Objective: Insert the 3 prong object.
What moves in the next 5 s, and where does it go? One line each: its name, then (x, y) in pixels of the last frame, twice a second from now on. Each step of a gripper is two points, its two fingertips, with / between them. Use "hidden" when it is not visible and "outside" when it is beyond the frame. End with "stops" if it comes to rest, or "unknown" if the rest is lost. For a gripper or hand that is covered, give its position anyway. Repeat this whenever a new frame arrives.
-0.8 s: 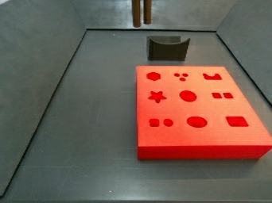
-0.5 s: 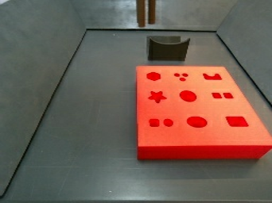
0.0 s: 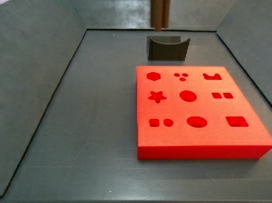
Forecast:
brown three-prong peg: (160, 3) (175, 3) (177, 12) (186, 14) (194, 17) (192, 32) (193, 45) (195, 52) (191, 55) (187, 64) (184, 75)
gripper: outside outside outside/(171, 1) (198, 0)/(182, 3) (205, 4)/(192, 7) (200, 27)/(187, 30) (201, 37)/(188, 41) (203, 46)/(191, 50) (200, 46)/(187, 50) (194, 60)/(182, 64) (192, 67)/(181, 71)

